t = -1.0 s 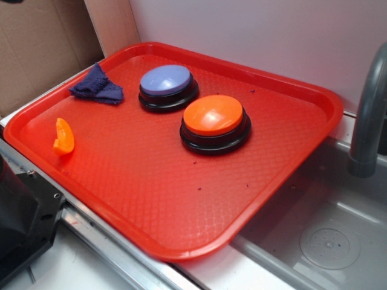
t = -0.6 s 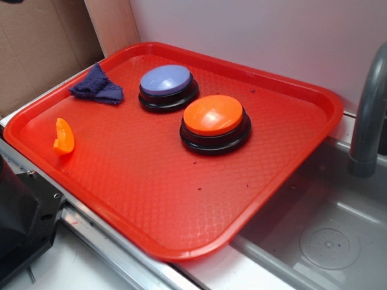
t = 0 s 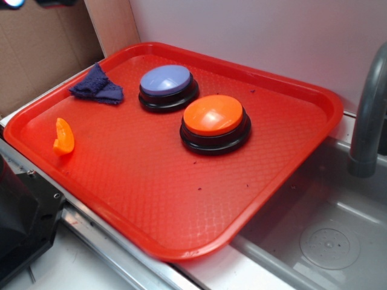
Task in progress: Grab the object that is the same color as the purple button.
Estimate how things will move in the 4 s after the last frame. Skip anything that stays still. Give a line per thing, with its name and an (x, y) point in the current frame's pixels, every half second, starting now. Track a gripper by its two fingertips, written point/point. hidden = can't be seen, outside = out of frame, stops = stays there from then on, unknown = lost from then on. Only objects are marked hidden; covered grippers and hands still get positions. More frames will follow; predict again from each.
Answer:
purple cloth: (97, 87) (97, 87) (97, 87) (97, 87) (98, 87) (101, 86) (107, 79) (115, 71) (119, 66)
robot's right gripper: (25, 14)/(68, 11) (80, 46)/(126, 34) (100, 69)/(139, 54) (95, 82)/(132, 69) (88, 97)/(124, 84) (87, 102)/(119, 87) (92, 100)/(113, 89) (101, 93)/(121, 86) (113, 67)/(133, 65)

